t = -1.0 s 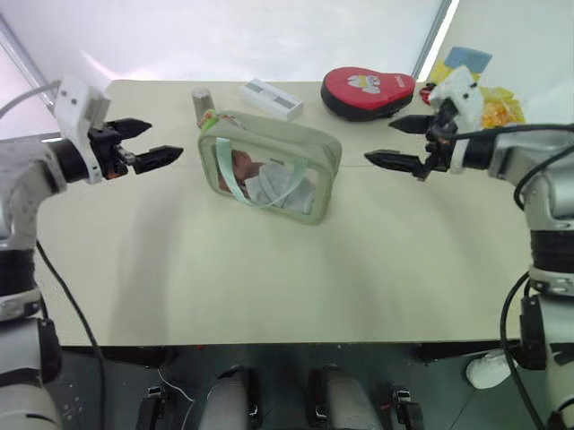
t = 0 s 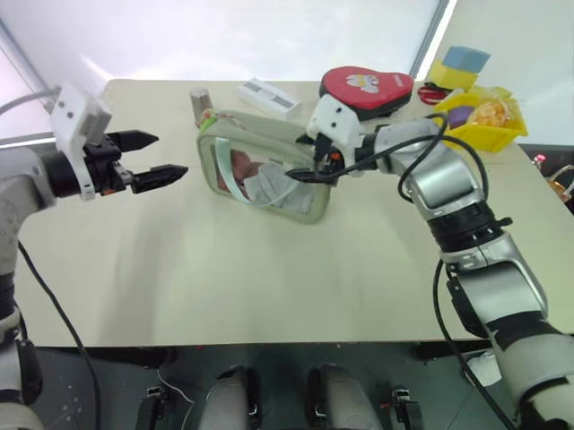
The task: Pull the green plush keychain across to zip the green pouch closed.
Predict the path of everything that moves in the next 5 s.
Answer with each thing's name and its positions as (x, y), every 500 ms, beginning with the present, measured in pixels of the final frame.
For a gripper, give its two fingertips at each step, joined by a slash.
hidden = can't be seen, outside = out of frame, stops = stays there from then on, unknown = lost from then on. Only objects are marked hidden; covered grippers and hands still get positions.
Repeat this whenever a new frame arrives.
green pouch: (269, 168) (265, 170) (267, 180) (257, 184) (244, 208) (251, 182) (253, 198) stops
green plush keychain: (209, 121) (201, 133) (205, 140) (195, 140) (163, 180) (181, 137) (182, 162) (182, 167) (184, 168) (183, 166) (198, 156)
left gripper: (160, 138)/(188, 168) (135, 134)/(169, 162) (139, 134)/(172, 163) (148, 133)/(180, 162) (144, 138)/(176, 167) (141, 133)/(174, 163) (141, 134)/(173, 164) (134, 139)/(164, 167) (161, 146)/(183, 171) (175, 157)/(179, 167) (171, 145)/(179, 159)
right gripper: (295, 140)/(284, 174) (285, 148)/(281, 160) (295, 168)/(290, 180) (283, 167)/(276, 179) (280, 177)/(274, 189) (282, 155)/(276, 174) (293, 165)/(291, 205) (321, 173)/(318, 210) (318, 193)/(313, 208) (316, 196)/(311, 206) (314, 191)/(308, 202)

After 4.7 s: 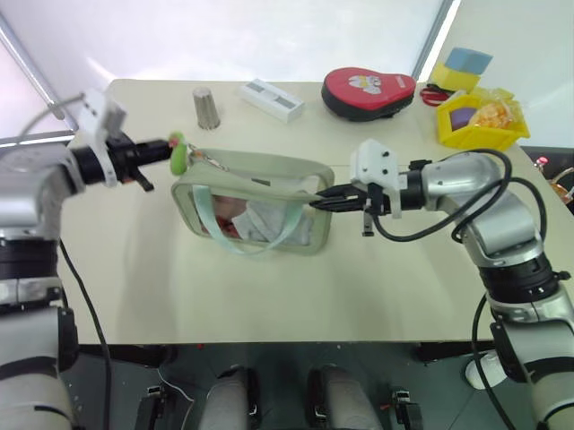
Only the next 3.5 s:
green plush keychain: (179, 155) (210, 157) (241, 160) (248, 160) (248, 159) (248, 158) (273, 148) (313, 132)
left gripper: (173, 143)/(175, 150) (170, 145)/(182, 165) (167, 147)/(190, 180) (176, 165)/(195, 193) (182, 172)/(195, 190) (188, 179)/(195, 187) stops
right gripper: (315, 193)/(309, 204) (314, 189)/(308, 200) (313, 185)/(307, 195) (300, 175)/(293, 190) (277, 162)/(271, 187) (255, 149)/(249, 183) (278, 138)/(274, 162) (322, 122)/(320, 128)

